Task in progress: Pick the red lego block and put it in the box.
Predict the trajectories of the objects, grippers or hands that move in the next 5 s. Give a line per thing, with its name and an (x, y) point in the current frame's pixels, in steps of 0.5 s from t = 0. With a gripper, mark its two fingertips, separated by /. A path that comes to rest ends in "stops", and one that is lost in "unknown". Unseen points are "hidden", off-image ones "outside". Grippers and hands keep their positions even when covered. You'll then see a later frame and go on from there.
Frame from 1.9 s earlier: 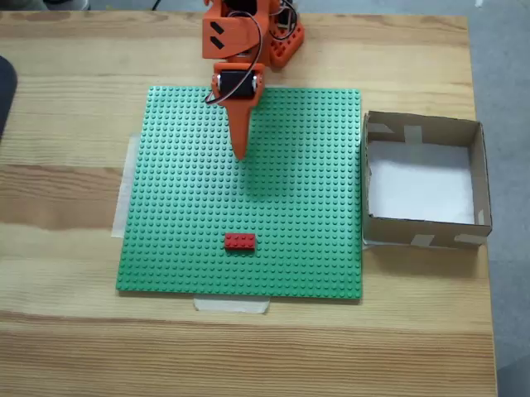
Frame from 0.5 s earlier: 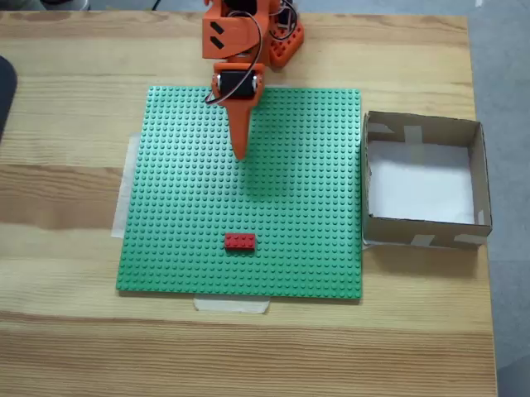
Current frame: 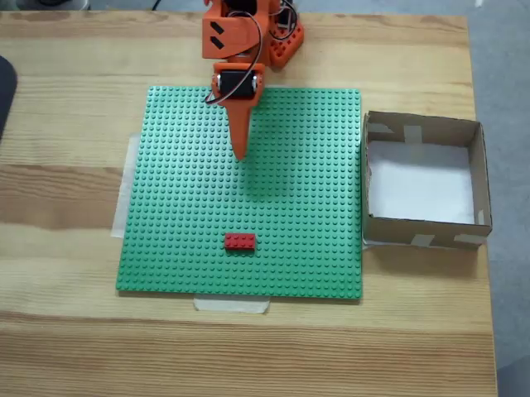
orange robot gripper: (240, 158)/(240, 155) (240, 158)/(240, 155) (239, 158)/(239, 155) (239, 158)/(239, 155) (234, 154)/(235, 151) (233, 152)/(234, 150) (226, 171)/(227, 168) (221, 200)/(223, 191) (222, 224)/(224, 206) (225, 242)/(226, 220) (228, 251)/(230, 229)

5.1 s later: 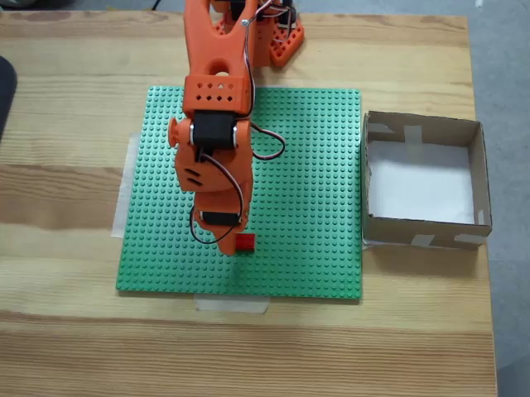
red lego block: (239, 241) (239, 241) (239, 241) (239, 241) (239, 241) (239, 241) (239, 241) (238, 239) (235, 236) (265, 217) (317, 204)
orange robot gripper: (229, 253)/(230, 231) (236, 255)/(237, 232) (236, 256)/(237, 233) (237, 258)/(237, 235) (237, 257)/(237, 235) (236, 253)/(237, 236) (237, 252)/(237, 236) (236, 250)/(236, 234) (233, 246)/(234, 230) (266, 227)/(264, 211) (320, 214)/(316, 198)

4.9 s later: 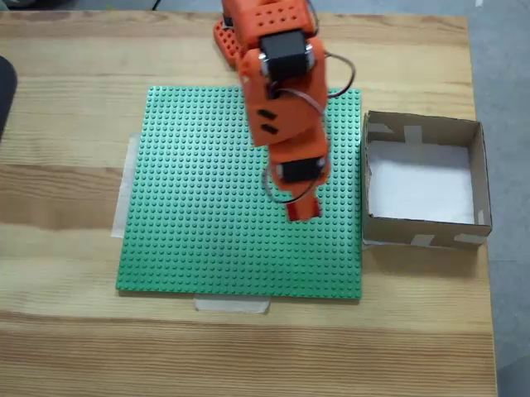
red lego block: (303, 208) (370, 187) (410, 167) (420, 168) (424, 174) (417, 189) (410, 205) stops
orange robot gripper: (306, 218)/(302, 203) (376, 195)/(369, 181) (419, 175)/(410, 160) (429, 175)/(419, 161) (434, 177)/(423, 163) (433, 175)/(421, 159) (432, 174)/(418, 155) (420, 158)/(406, 141) (374, 129)/(367, 118) (314, 118)/(311, 114) (268, 119)/(267, 117)

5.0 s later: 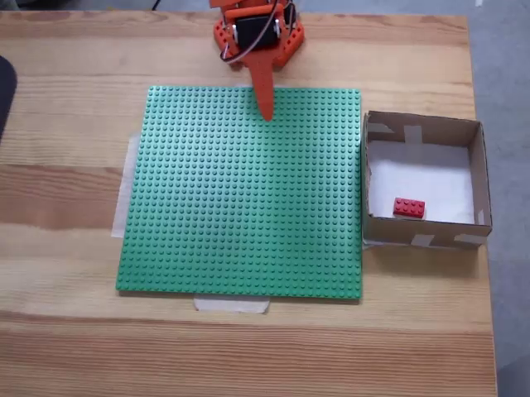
orange robot gripper: (268, 119)/(267, 117) (250, 129)/(250, 126) (246, 136)/(246, 132) (245, 143)/(245, 140) (243, 152)/(243, 149) (241, 157)/(241, 154) stops

